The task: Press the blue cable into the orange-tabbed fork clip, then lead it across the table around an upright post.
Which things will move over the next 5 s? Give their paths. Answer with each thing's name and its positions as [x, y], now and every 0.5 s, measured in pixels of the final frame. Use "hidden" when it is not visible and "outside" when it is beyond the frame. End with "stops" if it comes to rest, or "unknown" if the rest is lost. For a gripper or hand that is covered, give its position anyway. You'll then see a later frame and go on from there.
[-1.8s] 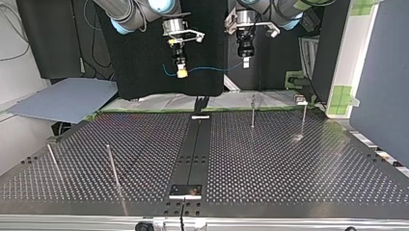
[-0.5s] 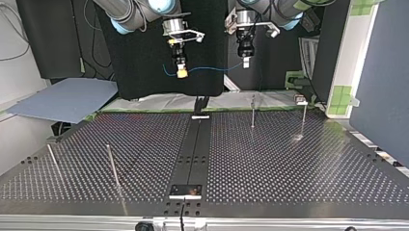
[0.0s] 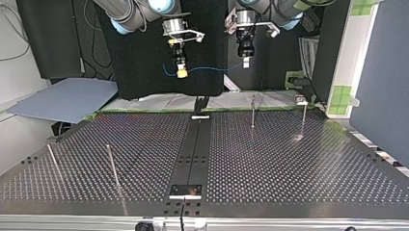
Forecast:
blue cable: [216, 69] [216, 69] [216, 69] [216, 69] [216, 69] [217, 67] [217, 67] [215, 67] [213, 68] [220, 81] [224, 85]
robot's left gripper: [246, 67] [246, 67] [246, 67] [246, 67] [246, 67] [247, 63] [247, 63] [247, 63] [247, 64] [245, 71] [255, 85]
robot's right gripper: [183, 74] [183, 74] [183, 74] [183, 74] [183, 74] [183, 74] [183, 74] [174, 80] [177, 71] [192, 80] [196, 83]

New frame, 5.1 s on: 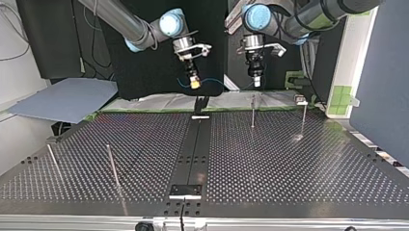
blue cable: [225, 86] [226, 89] [226, 90] [225, 90] [225, 93] [226, 95] stops
robot's left gripper: [258, 86] [263, 86] [257, 86] [260, 79] [259, 86] [260, 91] [261, 91] [261, 91] [262, 97] [262, 99] [264, 100]
robot's right gripper: [196, 84] [196, 91] [194, 99] [192, 98] [194, 95] [194, 95] [194, 96] [194, 97] [194, 98] [191, 99] [191, 98]

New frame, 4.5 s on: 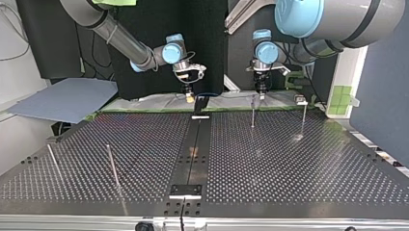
blue cable: [226, 98] [228, 97] [229, 97] [230, 97] [231, 99] [230, 102] [228, 105] stops
robot's left gripper: [262, 99] [264, 100] [262, 105] [272, 109] [270, 110] [272, 112] [272, 113] [273, 110] [269, 106] [268, 97] [261, 94]
robot's right gripper: [191, 99] [191, 98] [191, 99] [192, 102] [188, 110] [183, 114] [177, 117] [181, 114] stops

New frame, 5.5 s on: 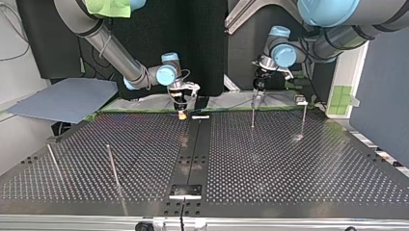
blue cable: [230, 107] [230, 107] [231, 107] [231, 107] [231, 107] [230, 107] [228, 108] [224, 109] [223, 109] stops
robot's left gripper: [257, 95] [258, 92] [262, 92] [261, 89] [261, 89] [262, 89] [253, 98] [245, 98] [244, 100] [242, 105] [242, 109]

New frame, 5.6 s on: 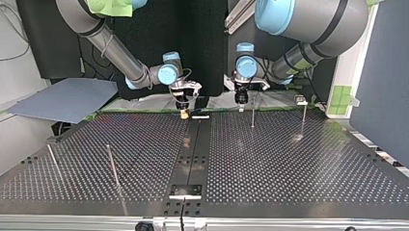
blue cable: [219, 112] [218, 112] [217, 113] [213, 118] [208, 126] [203, 135] [197, 142] [190, 152] [180, 160] [168, 167] [155, 175]
robot's left gripper: [241, 109] [240, 109] [239, 111] [232, 114] [225, 122] [223, 128] [221, 137] [214, 148] [208, 158] [198, 169] [189, 178]
robot's right gripper: [186, 114] [186, 114] [186, 117] [186, 125] [185, 135] [178, 148] [168, 156] [160, 163] [147, 174] [130, 178] [114, 182]

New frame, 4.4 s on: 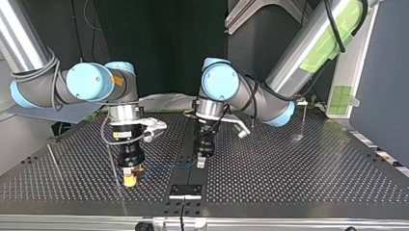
blue cable: [171, 165] [158, 175] [144, 178] [131, 180] [118, 180] [109, 178] [105, 174] [112, 171] [118, 169] [123, 168] [125, 167]
robot's left gripper: [201, 167] [191, 178] [182, 179] [170, 184] [158, 181] [154, 178] [150, 169] [149, 166] [149, 162] [152, 163] [158, 159]
robot's right gripper: [133, 178] [117, 181] [99, 186] [84, 187] [69, 187] [57, 187] [52, 185] [57, 176] [71, 166] [92, 147] [104, 134]

